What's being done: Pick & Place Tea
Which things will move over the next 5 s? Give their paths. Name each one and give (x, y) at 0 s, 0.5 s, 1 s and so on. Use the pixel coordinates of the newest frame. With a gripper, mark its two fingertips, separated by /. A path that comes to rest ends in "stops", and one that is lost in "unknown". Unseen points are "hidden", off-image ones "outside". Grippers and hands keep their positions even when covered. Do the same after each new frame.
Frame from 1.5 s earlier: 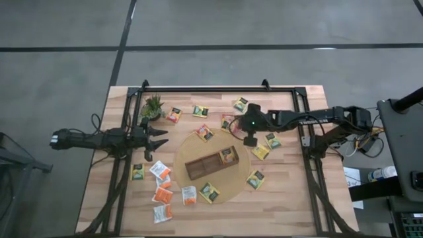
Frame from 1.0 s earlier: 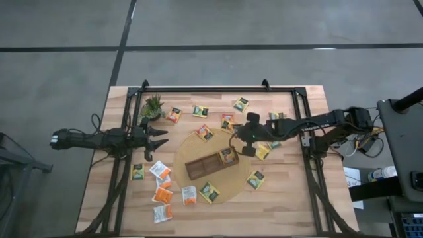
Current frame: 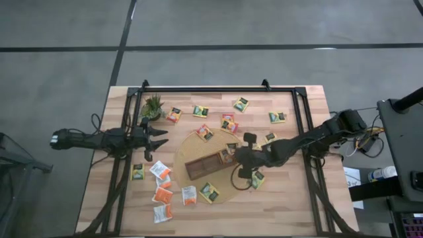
red tea packet: (232, 149) (228, 151) (225, 152) hidden hidden (226, 155) stops
robot's right gripper: (234, 154)/(234, 154) (230, 154)/(230, 153) (228, 156)/(228, 155) (228, 158)/(228, 152) (228, 148)/(228, 140) (226, 149)/(225, 142) (226, 151)/(225, 145) (227, 153)/(226, 149) (227, 154)/(226, 151) (227, 154)/(226, 152) (227, 150)/(227, 149)

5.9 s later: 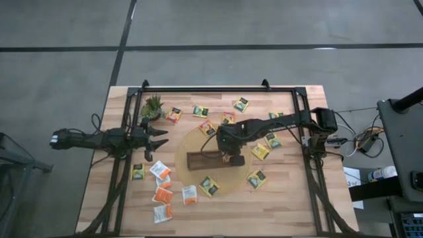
robot's right gripper: (227, 152)/(227, 149) (228, 151)/(228, 151) (229, 158)/(229, 158) (229, 150)/(229, 150) (228, 148)/(228, 148) (228, 149)/(228, 146) (225, 147)/(225, 141) (224, 141)/(224, 136) (226, 126)/(226, 121) (226, 115)/(226, 109) (232, 107)/(232, 102)

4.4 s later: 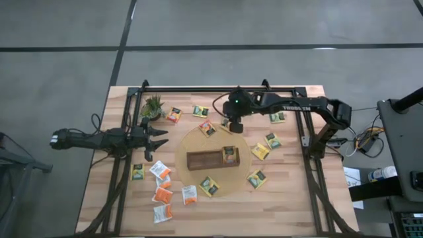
robot's right gripper: (225, 117)/(225, 112) (230, 107)/(231, 103) (234, 109)/(234, 104) (237, 120)/(238, 116) (236, 123)/(237, 120) (236, 123)/(237, 120) (234, 127)/(235, 125) (236, 127)/(236, 126) (238, 124)/(238, 124) stops

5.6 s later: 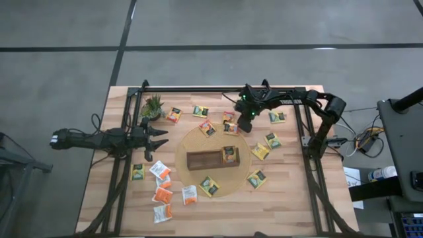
red tea packet: (231, 128) (231, 128) (230, 128) (238, 130) (243, 129) (243, 129) (243, 128) (243, 128) (242, 129) (239, 127) (237, 126)
robot's right gripper: (237, 124)/(237, 122) (236, 127)/(238, 122) (235, 127)/(236, 124) (237, 125)/(237, 125) (242, 118)/(242, 118) (244, 120)/(244, 119) (248, 135)/(246, 127) (247, 135)/(244, 126) (247, 137)/(244, 129) (246, 137)/(243, 129) (243, 139)/(242, 132)

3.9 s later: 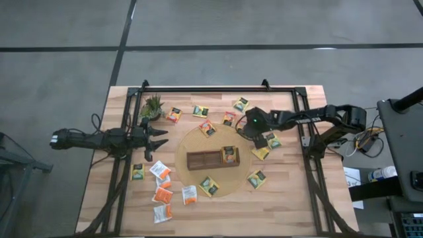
red tea packet: (243, 129) (240, 128) (237, 126) (235, 125) (234, 123) (234, 121) (234, 118) (238, 110) (239, 114) (235, 124) (234, 141)
robot's right gripper: (246, 137)/(244, 128) (245, 137)/(243, 128) (244, 139)/(243, 131) (242, 133)/(242, 133) (244, 123)/(244, 123) (244, 129)/(244, 124) (245, 132)/(245, 128) (247, 117)/(247, 117) (243, 119)/(243, 119) (239, 130)/(239, 130) (239, 147)/(239, 147)

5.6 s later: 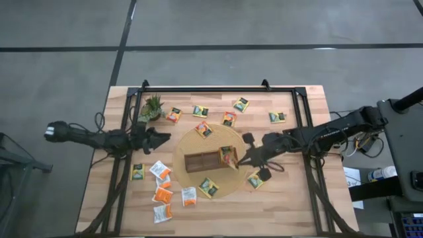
red tea packet: (231, 161) (227, 164) (223, 163) (222, 162) (221, 162) (222, 162) (221, 159) (216, 155) (210, 152) (204, 148) (206, 138)
robot's left gripper: (171, 136)/(171, 138) (185, 147)/(184, 151) (207, 152)/(207, 158) (216, 154)/(217, 160) (221, 158)/(222, 163) (221, 162)/(221, 162) (218, 162)/(218, 162) (209, 153)/(209, 153) (208, 154)/(208, 154) (198, 148)/(198, 148) (202, 136)/(202, 136)
robot's right gripper: (237, 165)/(237, 165) (235, 163)/(235, 163) (232, 162)/(232, 162) (229, 162)/(229, 162) (229, 162)/(229, 162) (229, 163)/(229, 163) (230, 166)/(230, 160) (237, 162)/(238, 153) (242, 154)/(244, 145) (246, 139)/(246, 131) (230, 138)/(230, 130)

